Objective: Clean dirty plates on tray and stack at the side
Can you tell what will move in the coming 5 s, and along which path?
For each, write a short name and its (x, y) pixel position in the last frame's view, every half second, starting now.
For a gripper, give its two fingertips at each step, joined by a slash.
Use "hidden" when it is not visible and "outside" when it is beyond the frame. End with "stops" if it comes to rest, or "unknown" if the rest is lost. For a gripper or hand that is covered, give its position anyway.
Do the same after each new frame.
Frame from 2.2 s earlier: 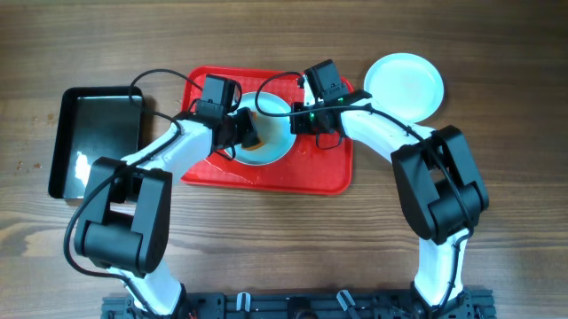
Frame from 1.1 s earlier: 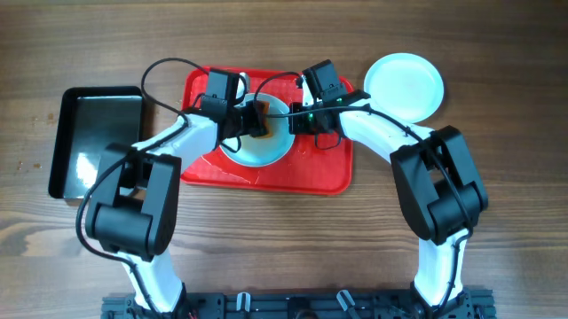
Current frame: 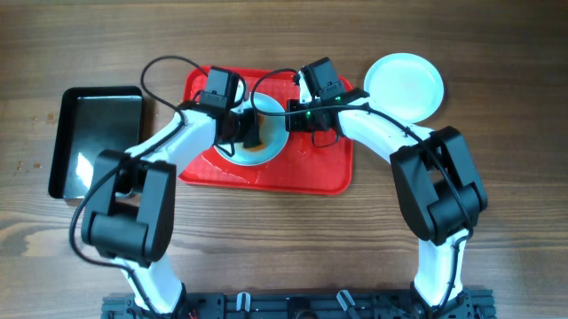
light blue plate: (251, 129) (249, 129) (250, 129) (251, 129) (249, 128) (260, 128) (272, 111) (284, 94) (295, 87) (284, 107) (273, 127)
orange and green sponge: (253, 132) (225, 139) hidden (256, 140) (195, 92) (225, 129) (226, 130) (226, 130) (228, 127) (233, 120) (239, 113)
robot's left gripper: (253, 132)/(253, 132) (215, 134)/(215, 134) (231, 114)/(231, 114) (249, 138)/(249, 138) (189, 104)/(189, 104) (224, 126)/(224, 126) (225, 129)/(225, 128) (225, 128)/(225, 128) (226, 130)/(226, 130) (227, 137)/(227, 137) (232, 114)/(232, 114)
robot's right gripper: (287, 121)/(288, 121) (286, 121)/(287, 121) (287, 121)/(288, 121) (287, 120)/(287, 120) (287, 121)/(287, 121) (328, 63)/(330, 63) (284, 122)/(301, 121) (307, 115)/(308, 115) (332, 57)/(332, 57) (316, 70)/(316, 69) (312, 126)/(312, 126)

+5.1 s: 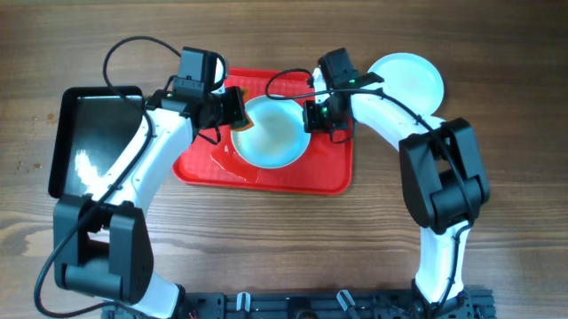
light blue plate: (271, 131) (268, 131) (265, 130) (262, 130) (259, 129) (286, 108) (323, 53) (332, 105) (338, 139) (348, 114) (357, 89)
orange and green sponge: (240, 112) hidden hidden hidden hidden hidden (219, 133) stops
robot's left gripper: (239, 109)/(239, 109) (258, 133)/(258, 133) (202, 106)/(203, 106) (264, 122)/(264, 122) (219, 123)/(219, 123) (212, 123)/(212, 123) (214, 129)/(214, 129) stops
robot's right gripper: (306, 127)/(306, 127) (304, 128)/(305, 128) (299, 129)/(299, 129) (301, 128)/(301, 128) (296, 129)/(297, 129) (330, 72)/(330, 72) (334, 35)/(335, 35) (346, 69)/(354, 68) (361, 125)/(395, 131) (358, 142)/(368, 145) (386, 109)/(386, 109)

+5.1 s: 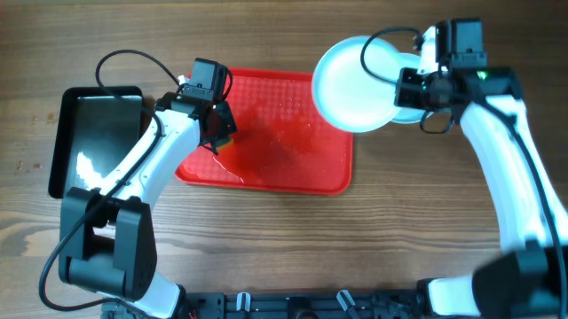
light blue plate: (359, 84) (374, 60) (355, 46) (405, 62) (408, 80) (404, 87) stops
orange and green sponge: (223, 131) (223, 131) (225, 130) (225, 129) (226, 128) (158, 121) (122, 141) (107, 148) stops
robot's left gripper: (215, 129)/(216, 129) (218, 128)/(218, 127) (219, 127)/(219, 127) (219, 127)/(219, 127) (219, 126)/(219, 126) (151, 117)/(152, 117) (89, 157)/(106, 135) (90, 144)/(115, 106) stops
robot's right gripper: (403, 91)/(404, 91) (395, 53)/(395, 53) (378, 29)/(378, 28) (442, 68)/(443, 68) (418, 89)/(442, 103) (291, 116)/(327, 117) (273, 132)/(310, 130) (293, 145)/(338, 141) (287, 199)/(333, 177) (344, 147)/(383, 124) (390, 167)/(430, 159)

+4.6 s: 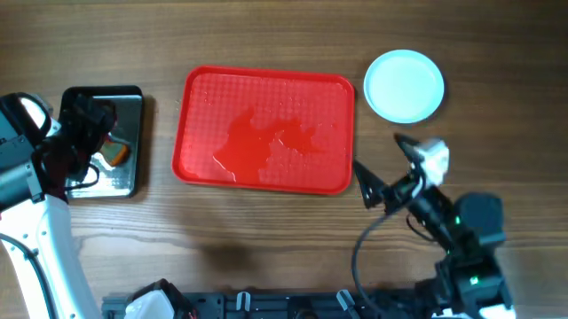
robot's left gripper: (92, 144)/(116, 106) (91, 144)/(116, 105) (91, 144)/(116, 105) (125, 159)/(154, 127) (170, 170)/(209, 168) (161, 173)/(204, 172) (153, 168)/(201, 173) stops
robot's right gripper: (353, 158)/(392, 132) (397, 164)/(439, 161) (405, 163)/(454, 159) stops

